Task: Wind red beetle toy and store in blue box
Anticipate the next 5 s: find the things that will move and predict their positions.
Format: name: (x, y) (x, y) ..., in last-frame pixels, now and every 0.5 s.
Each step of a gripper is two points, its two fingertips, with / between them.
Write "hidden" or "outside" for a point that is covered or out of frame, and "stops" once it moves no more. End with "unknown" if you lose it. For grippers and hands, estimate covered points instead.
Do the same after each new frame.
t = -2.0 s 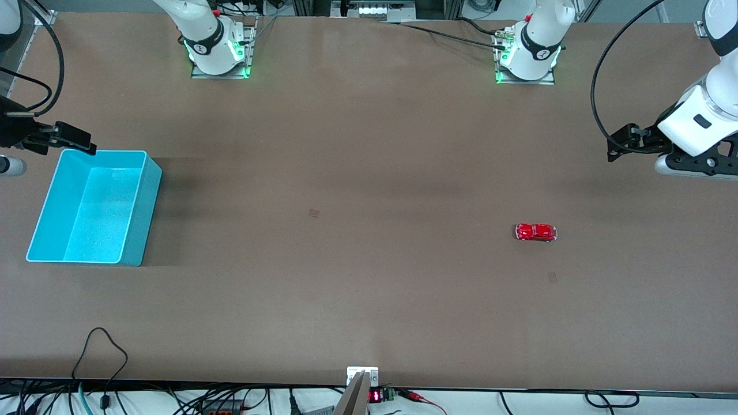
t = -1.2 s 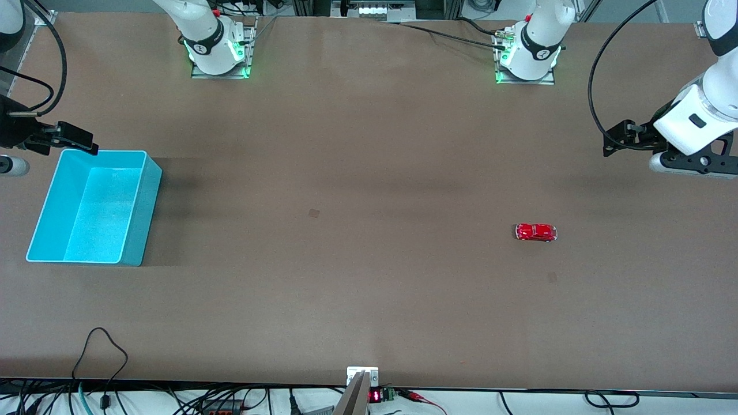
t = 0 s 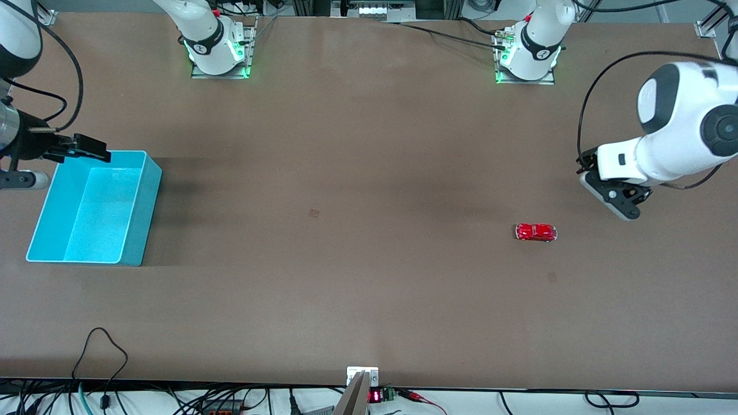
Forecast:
red beetle toy car: (535, 232) (535, 232) (535, 232) (535, 232) (535, 231) (551, 231) (586, 230) (597, 229) (540, 229) (406, 228) (246, 227)
robot's left gripper: (582, 171)/(611, 196) (569, 205)/(584, 236) (545, 218)/(553, 248) (537, 213)/(542, 240) (537, 221)/(539, 234) (547, 221)/(550, 234) (589, 220)/(593, 233) (601, 220)/(604, 233) (594, 213)/(600, 242) (588, 204)/(598, 235) (571, 189)/(587, 220)
robot's right gripper: (66, 159)/(108, 158) (79, 163)/(120, 162) (80, 162)/(120, 161) (80, 162)/(120, 161) (81, 161)/(121, 160) (82, 161)/(122, 160) (85, 161)/(125, 160) stops

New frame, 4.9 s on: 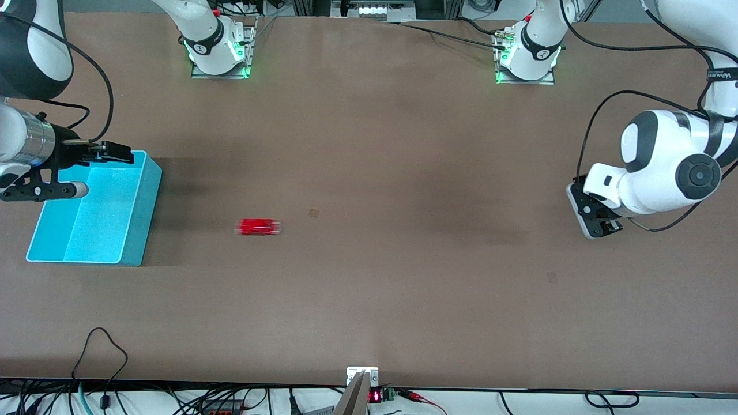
red beetle toy car: (258, 227) (208, 228) (179, 228) (179, 228) (179, 228) (179, 228) (179, 228) (179, 228) (179, 228) (167, 224) (155, 219)
robot's left gripper: (576, 192)/(590, 223) (564, 184)/(581, 215) (534, 169)/(562, 195) (523, 156)/(564, 172) (555, 141)/(601, 154) (592, 162)/(638, 164) (596, 157)/(642, 159) stops
robot's right gripper: (90, 162)/(130, 159) (88, 162)/(128, 159) (96, 168)/(135, 161) (113, 206)/(145, 185) (135, 228)/(150, 197) (157, 235)/(167, 205) (168, 236)/(177, 207) (174, 240)/(184, 212) (180, 235)/(185, 220) (186, 238)/(194, 224) (165, 222)/(181, 212)

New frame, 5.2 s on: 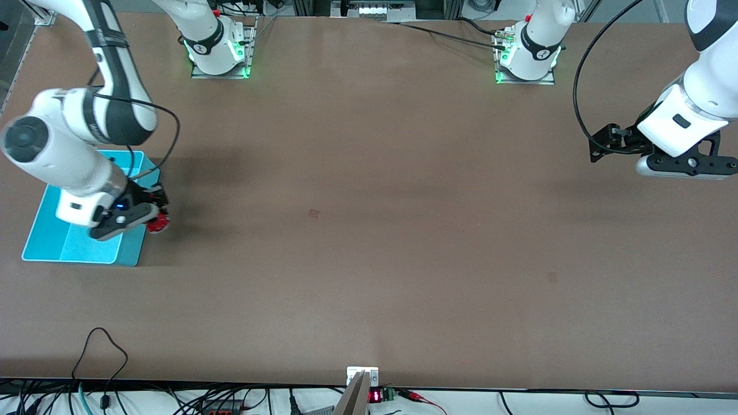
red beetle toy car: (151, 218) (96, 202) (93, 194) (93, 194) (98, 196) (103, 197) (107, 197) stops
robot's right gripper: (143, 220)/(161, 211) (81, 202)/(100, 200) (89, 198)/(106, 198) (88, 198)/(104, 199) (95, 199)/(110, 200) (97, 200)/(112, 201) (101, 199)/(117, 201) (89, 200)/(119, 203) (46, 197)/(83, 198) (29, 165)/(75, 159) (41, 139)/(89, 134)

